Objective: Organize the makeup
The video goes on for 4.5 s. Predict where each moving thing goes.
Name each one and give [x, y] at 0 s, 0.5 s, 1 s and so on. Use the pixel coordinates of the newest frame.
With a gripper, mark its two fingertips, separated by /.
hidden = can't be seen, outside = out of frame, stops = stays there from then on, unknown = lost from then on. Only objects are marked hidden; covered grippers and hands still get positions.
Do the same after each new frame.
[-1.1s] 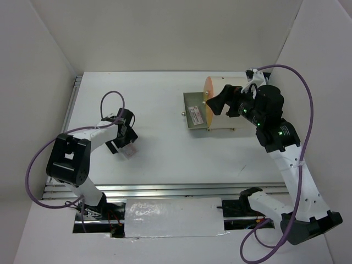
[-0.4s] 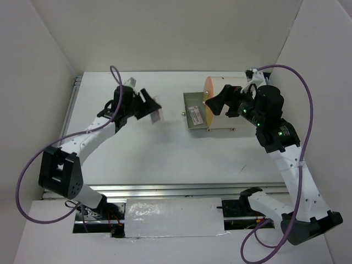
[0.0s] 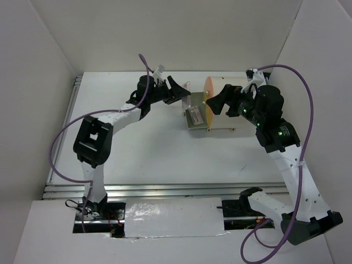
clear pink makeup palette: [186, 96] [193, 110] [195, 113] [195, 113] [199, 113] [203, 113] hidden hidden hidden hidden
gray drawer with metal knob: [196, 111] [196, 111] [196, 111] [196, 111] [201, 110] [206, 110] [213, 110] stops
robot's left gripper: [183, 97]/[190, 92] [190, 96]/[199, 89] [168, 100]/[180, 93] [173, 108]/[177, 106] [181, 109]/[188, 107] [189, 109]/[195, 106] [194, 113]/[202, 107] [191, 116]/[200, 109] [116, 97]/[134, 86] [44, 145]/[65, 132]
robot's right gripper: [207, 99]/[224, 99] [208, 99]/[225, 99] [208, 99]/[225, 99] [207, 100]/[225, 100] [207, 100]/[224, 100] [207, 99]/[224, 100] [207, 99]/[224, 100] [207, 99]/[224, 100] [220, 99]/[238, 101] [249, 135]/[268, 134]

